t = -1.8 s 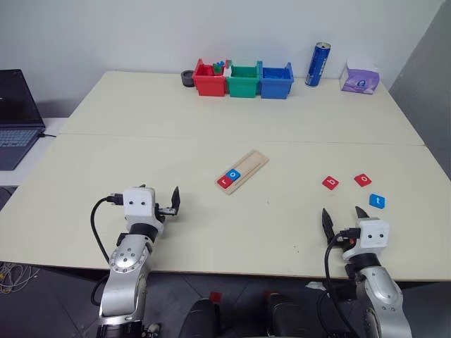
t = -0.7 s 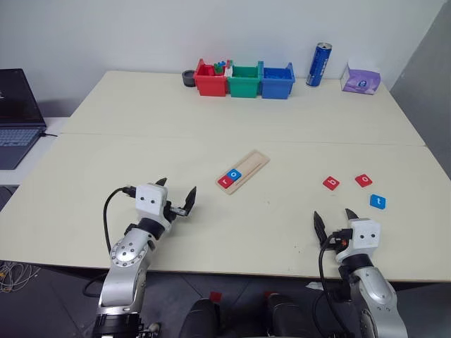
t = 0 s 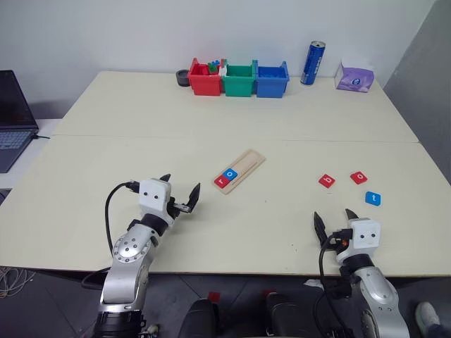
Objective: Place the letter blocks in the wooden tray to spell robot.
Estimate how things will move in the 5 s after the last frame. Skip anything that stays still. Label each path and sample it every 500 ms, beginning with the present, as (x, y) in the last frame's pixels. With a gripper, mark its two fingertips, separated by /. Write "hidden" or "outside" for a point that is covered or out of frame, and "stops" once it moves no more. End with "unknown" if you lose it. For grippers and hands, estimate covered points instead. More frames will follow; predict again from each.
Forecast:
wooden tray: (238, 171) (238, 171) (238, 171) (238, 171) (239, 171) (239, 171) (248, 182) (261, 195) (272, 204) (283, 213) (283, 213)
red letter r block: (221, 181) (221, 181) (221, 181) (221, 181) (222, 181) (222, 181) (227, 190) (236, 199) (246, 204) (256, 209) (256, 209)
blue letter o block: (230, 174) (230, 174) (230, 174) (230, 174) (230, 174) (230, 174) (238, 184) (249, 196) (259, 203) (269, 210) (270, 210)
left gripper: (171, 174)/(200, 182) (177, 175)/(205, 184) (202, 176)/(228, 187) (210, 176)/(234, 187) (212, 176)/(235, 187) (215, 176)/(235, 187) (223, 183)/(238, 199) (234, 190)/(245, 211) (246, 194)/(252, 218) (257, 199)/(259, 225) (258, 195)/(260, 222)
right gripper: (315, 211)/(345, 208) (313, 214)/(343, 210) (284, 213)/(308, 191) (271, 225)/(292, 198) (271, 223)/(291, 196) (270, 222)/(290, 195) (280, 233)/(300, 206) (290, 244)/(309, 217) (294, 251)/(312, 223) (297, 258)/(316, 230) (296, 257)/(313, 228)

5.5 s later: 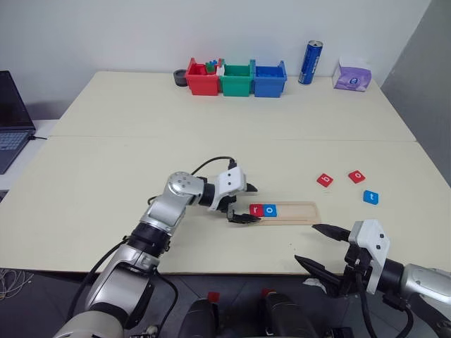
red letter b block: (325, 180) (326, 181) (325, 181) (329, 185) (338, 197) (347, 209) (344, 215) (342, 217) (342, 217) (343, 219) (313, 210)
left gripper: (258, 190)/(261, 219) (233, 191)/(240, 220) (226, 195)/(235, 225) (226, 196)/(235, 227) (229, 198)/(235, 230) (231, 200)/(236, 233) (232, 200)/(236, 234) (233, 202)/(237, 236) (236, 203)/(241, 237) (237, 204)/(241, 239) (228, 203)/(232, 237)
right gripper: (294, 256)/(311, 226) (311, 221)/(335, 202) (318, 193)/(342, 178) (320, 189)/(340, 176) (330, 199)/(346, 191) (339, 209)/(353, 205) (329, 212)/(353, 209) (323, 214)/(352, 207) (330, 225)/(346, 206) (334, 230)/(341, 209) (307, 218)/(309, 202)

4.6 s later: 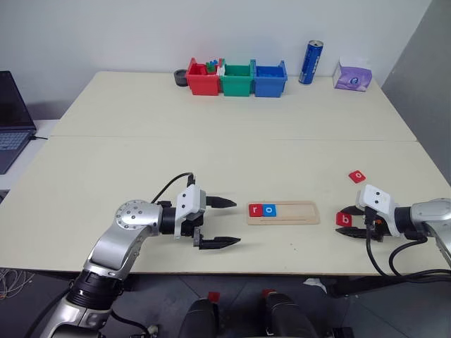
red letter b block: (344, 219) (306, 208) (288, 207) (286, 208) (285, 209) (284, 209) stops
left gripper: (237, 205)/(241, 239) (226, 203)/(230, 236) (221, 200)/(225, 232) (220, 201)/(225, 233) (220, 201)/(225, 233) (220, 201)/(225, 233) (219, 201)/(225, 233) (220, 201)/(226, 233) (223, 200)/(229, 231) (226, 199)/(232, 231) (227, 198)/(233, 231)
right gripper: (335, 230)/(340, 211) (300, 215)/(302, 199) (283, 214)/(284, 200) (286, 214)/(287, 199) (289, 215)/(290, 199) (294, 212)/(294, 203) (294, 208)/(294, 206) (295, 202)/(296, 198) (312, 189)/(314, 183) (340, 176)/(348, 172) (345, 176)/(360, 166)

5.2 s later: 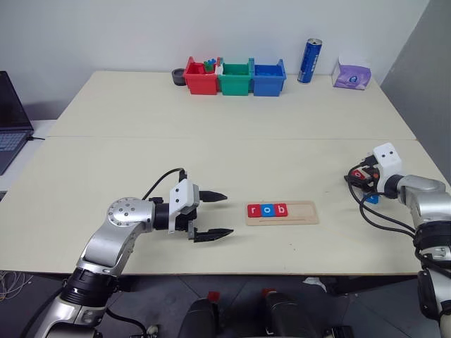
red letter o block: (358, 175) (357, 177) (350, 194) (339, 215) (334, 220) (331, 220) stops
left gripper: (228, 198)/(234, 230) (228, 199)/(234, 231) (227, 200)/(233, 232) (226, 200)/(232, 232) (227, 203)/(232, 235) (228, 205)/(233, 238) (230, 207)/(235, 241) stops
right gripper: (344, 177)/(361, 163) (349, 177)/(362, 170) (341, 197)/(349, 187) (328, 222)/(333, 207) (324, 226)/(327, 212) (326, 228)/(326, 206) (333, 222)/(345, 200) (334, 213)/(360, 207) (330, 216)/(351, 210) (326, 218)/(342, 212) (324, 221)/(336, 211)

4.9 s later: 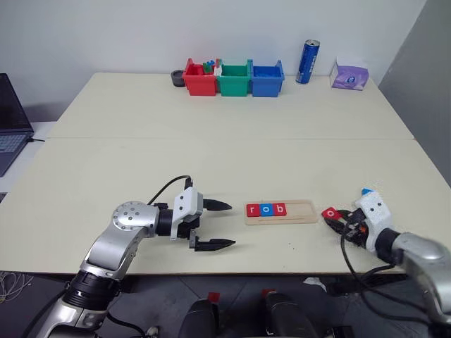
red letter o block: (331, 215) (326, 223) (326, 223) (327, 213) (315, 205) (302, 207) (298, 211) (297, 211) stops
left gripper: (232, 207)/(236, 242) (233, 208)/(237, 242) (233, 208)/(237, 242) (226, 207)/(229, 241) (220, 206)/(224, 239) (220, 205)/(225, 238) stops
right gripper: (324, 218)/(338, 210) (323, 231)/(327, 214) (323, 235)/(331, 209) (324, 223)/(330, 204) (312, 214)/(315, 197) (301, 216)/(301, 199) (299, 220)/(298, 202) (306, 216)/(307, 209) (308, 214)/(308, 210) (306, 211)/(306, 208) (304, 208)/(304, 205)

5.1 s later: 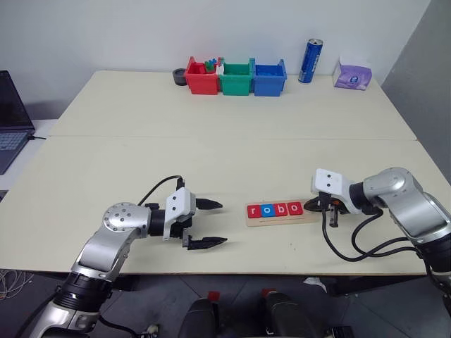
wooden tray: (282, 212) (281, 212) (280, 212) (278, 212) (277, 213) (277, 213) (277, 213) (276, 213) stops
red letter o block: (295, 208) (293, 209) (292, 209) (290, 210) (289, 210) (289, 210) (289, 210) (288, 210) stops
blue letter t block: hidden hidden hidden hidden (370, 196) (370, 196) (368, 204) (352, 214) (330, 217) stops
left gripper: (223, 206)/(228, 239) (224, 206)/(228, 239) (225, 206)/(230, 239) (228, 205)/(234, 239) (231, 205)/(237, 238) stops
right gripper: (304, 208)/(304, 205) (302, 210)/(302, 207) (311, 210)/(315, 205) (339, 206)/(355, 198) (368, 203)/(395, 190) (357, 196)/(385, 188) (356, 201)/(378, 198) (343, 212)/(359, 209) (318, 212)/(339, 209) (313, 212)/(338, 204) (315, 224)/(331, 202)

